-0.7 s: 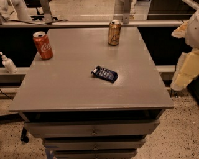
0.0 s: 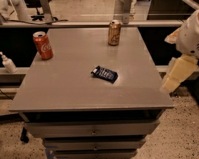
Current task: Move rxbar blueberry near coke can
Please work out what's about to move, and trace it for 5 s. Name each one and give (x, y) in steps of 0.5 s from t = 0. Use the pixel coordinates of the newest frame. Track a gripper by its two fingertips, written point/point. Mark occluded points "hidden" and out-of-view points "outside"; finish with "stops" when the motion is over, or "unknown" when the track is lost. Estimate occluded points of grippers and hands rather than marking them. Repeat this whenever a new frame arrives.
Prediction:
dark blue rxbar blueberry: (104, 74) (104, 74) (104, 74) (104, 74) (104, 74) (104, 75) (103, 76) (102, 77) (101, 78) (99, 71) (100, 59)
robot gripper with yellow fingers: (164, 91)/(166, 40) (138, 89)/(148, 46) (118, 90)/(135, 52) (104, 91)/(124, 58) (94, 91)/(115, 61) (93, 85)/(107, 64) (97, 80)/(100, 69) (97, 78)/(99, 70) (97, 77)/(98, 72) (95, 68)/(96, 64) (96, 57)/(97, 52)

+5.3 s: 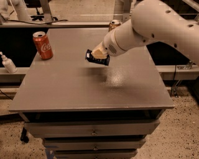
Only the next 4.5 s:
dark blue rxbar blueberry: (98, 58) (87, 54) (76, 50) (70, 51) (64, 52) (62, 54) (61, 56) (60, 60) stops
robot gripper with yellow fingers: (93, 56)/(95, 51) (83, 51)/(85, 47) (72, 48)/(74, 44) (66, 48)/(67, 44) (61, 49)/(62, 45) (58, 52)/(60, 47) (56, 53)/(58, 48) (52, 59)/(62, 46) (53, 64)/(71, 43) (62, 64)/(81, 43)

